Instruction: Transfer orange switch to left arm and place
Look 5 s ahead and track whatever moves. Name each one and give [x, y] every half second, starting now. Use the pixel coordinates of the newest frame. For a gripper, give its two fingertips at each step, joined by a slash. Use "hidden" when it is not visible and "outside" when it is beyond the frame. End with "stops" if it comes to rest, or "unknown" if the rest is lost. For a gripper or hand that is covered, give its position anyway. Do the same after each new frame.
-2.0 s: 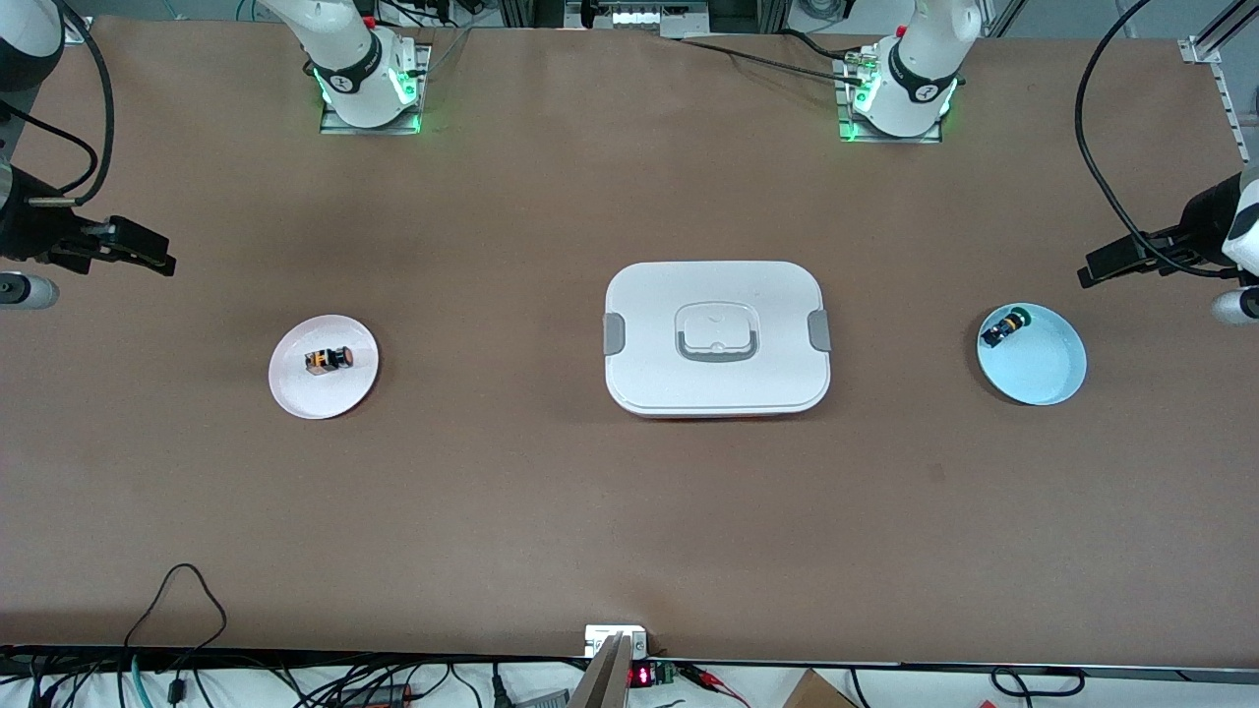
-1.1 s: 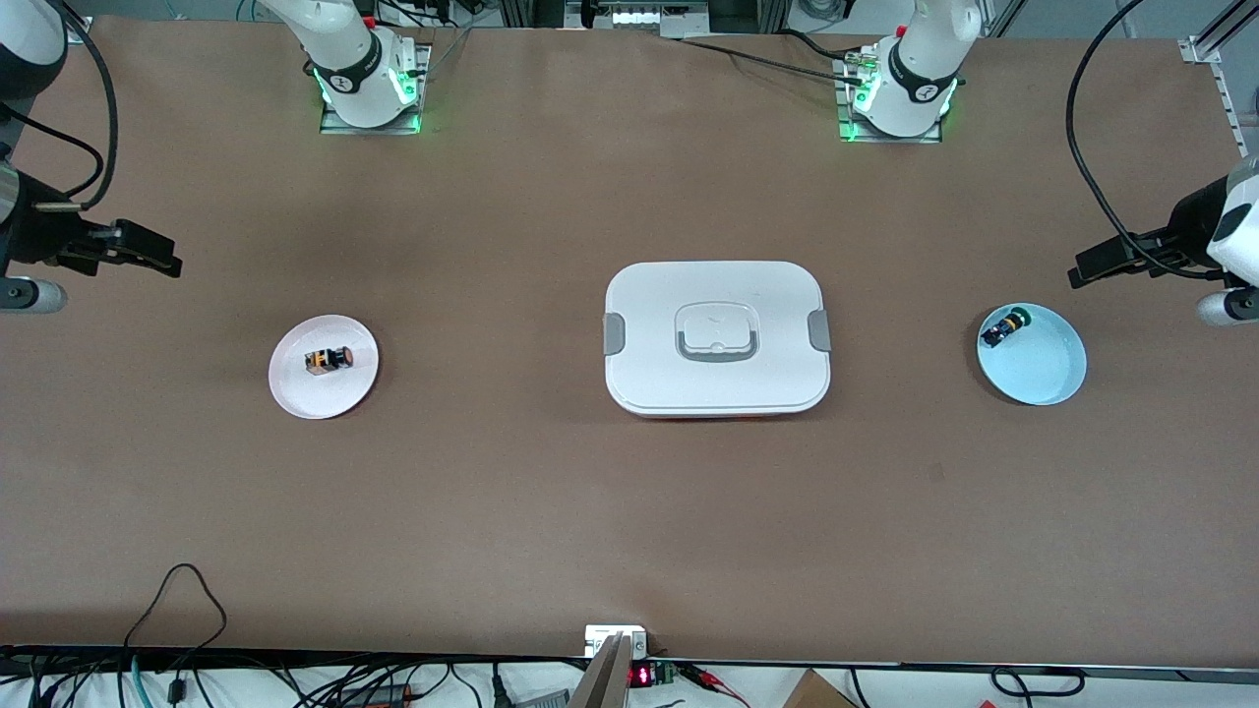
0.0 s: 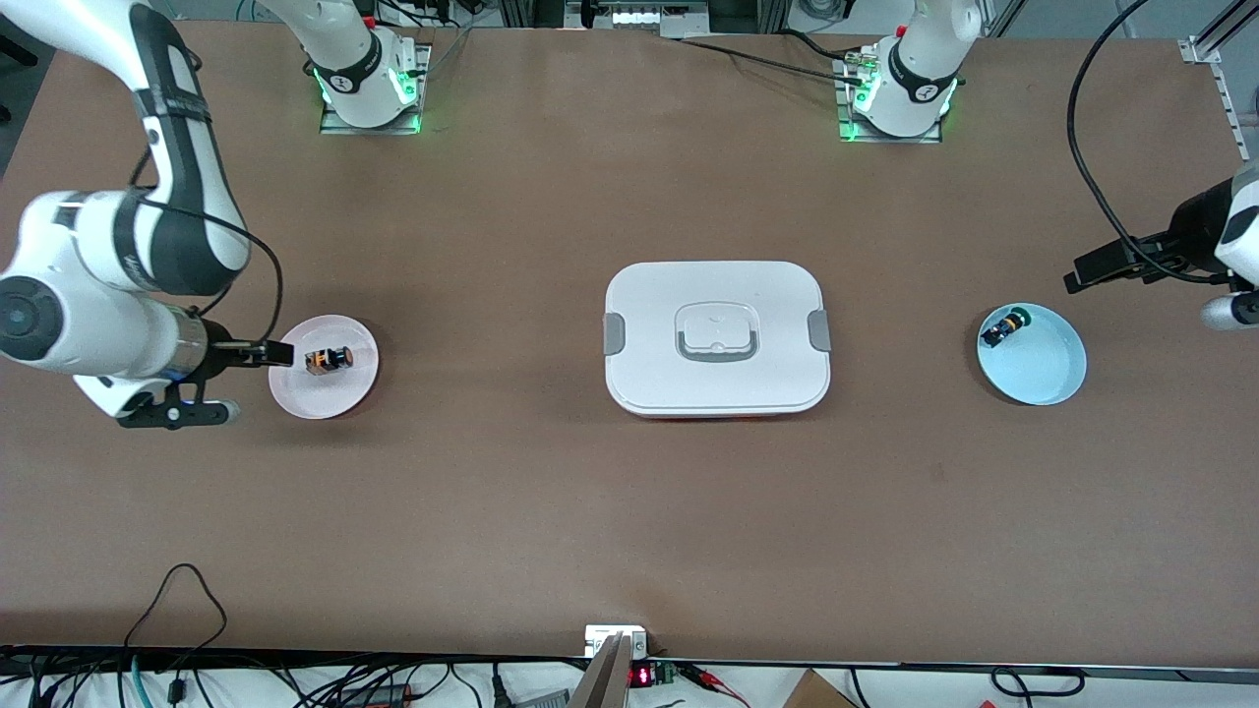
orange and black switch: [328, 360] [328, 360] [328, 360] [328, 360] [328, 360] hidden hidden [508, 252] [558, 252] [620, 258] [635, 256]
robot's left gripper: [1067, 286]/[1136, 278] [1064, 292]/[1138, 285] [1056, 291]/[1133, 286] [1065, 289]/[1143, 282] [1062, 288]/[1140, 282] [1035, 285]/[1112, 281] [986, 268]/[1044, 268] [914, 264]/[922, 268] [813, 304]/[792, 295] [727, 303]/[705, 294] [671, 278]/[658, 272]
robot's right gripper: [224, 361]/[285, 360] [273, 362]/[327, 361] [297, 364]/[348, 361] [302, 368]/[353, 360] [317, 369]/[354, 360] [309, 372]/[349, 357] [346, 348]/[386, 323] [474, 288]/[501, 239] [563, 278]/[566, 214] [633, 279]/[628, 215] [651, 276]/[643, 212]

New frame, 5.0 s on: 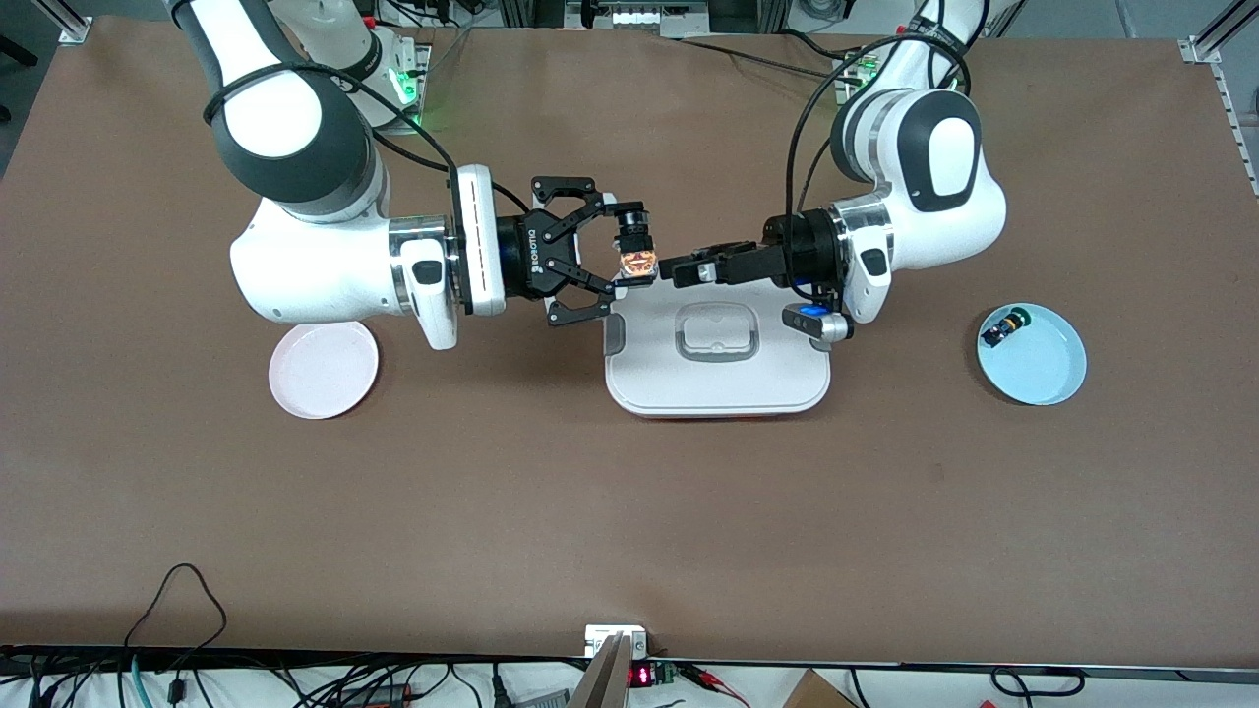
orange and black switch: [635, 256] [642, 261] [644, 270] [646, 275] [648, 274] [653, 277] [724, 322] [828, 339] [956, 329] [1033, 342] [1048, 354]
robot's left gripper: [671, 278]/[657, 272] [663, 259]/[651, 258] [635, 252]/[628, 252] [633, 257]/[627, 257] [632, 261]/[628, 262] [633, 264]/[631, 266] [708, 315]/[706, 316] [802, 331]/[812, 333] [947, 318]/[966, 319] [1021, 331]/[1043, 333] [1036, 345]/[1057, 348]
robot's right gripper: [652, 276]/[643, 211] [658, 277]/[650, 213] [657, 300]/[653, 236] [660, 299]/[656, 236] [661, 299]/[658, 236] [664, 301]/[661, 238] [657, 312]/[654, 228] [593, 333]/[593, 249] [504, 363]/[509, 288] [429, 343]/[456, 303] [310, 304]/[367, 288]

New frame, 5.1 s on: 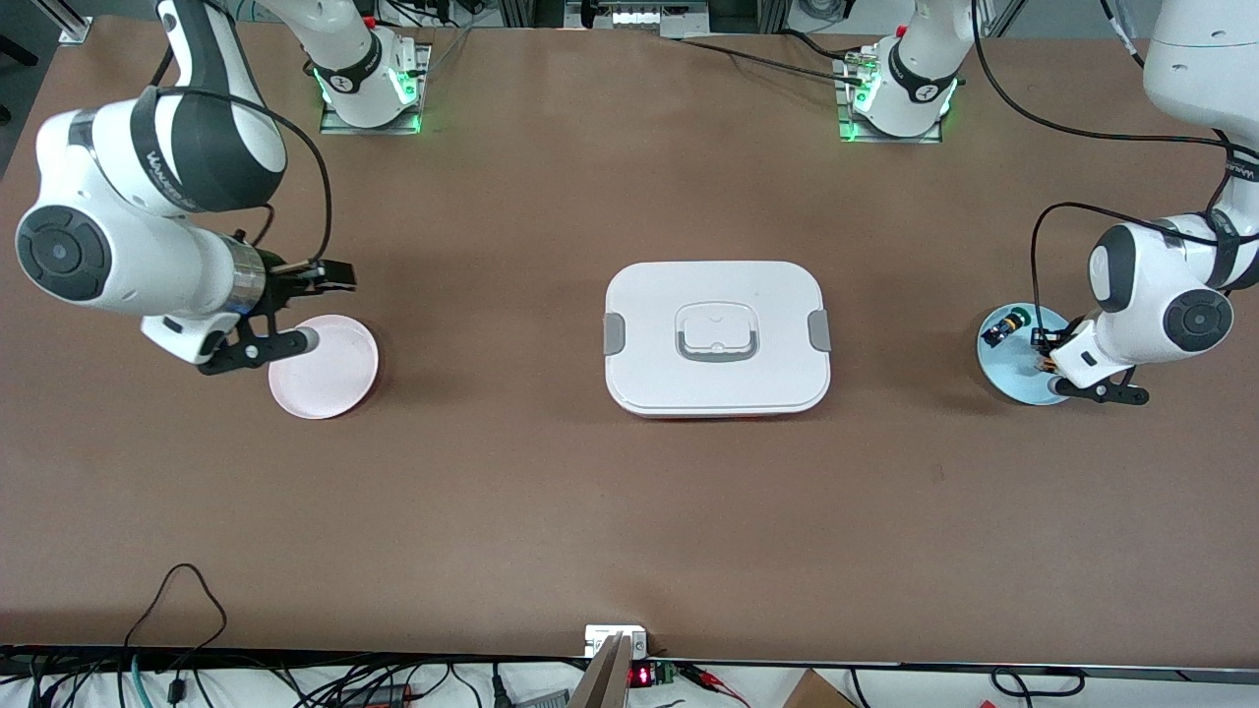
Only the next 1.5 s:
robot's left gripper: [1038, 347]/[1060, 349] [1039, 357]/[1072, 362] [1070, 353]/[1138, 360] [1068, 252]/[1144, 253]
robot's right gripper: [283, 301]/[345, 286] [121, 299]/[197, 297] [121, 292]/[194, 292] [111, 276]/[186, 275]

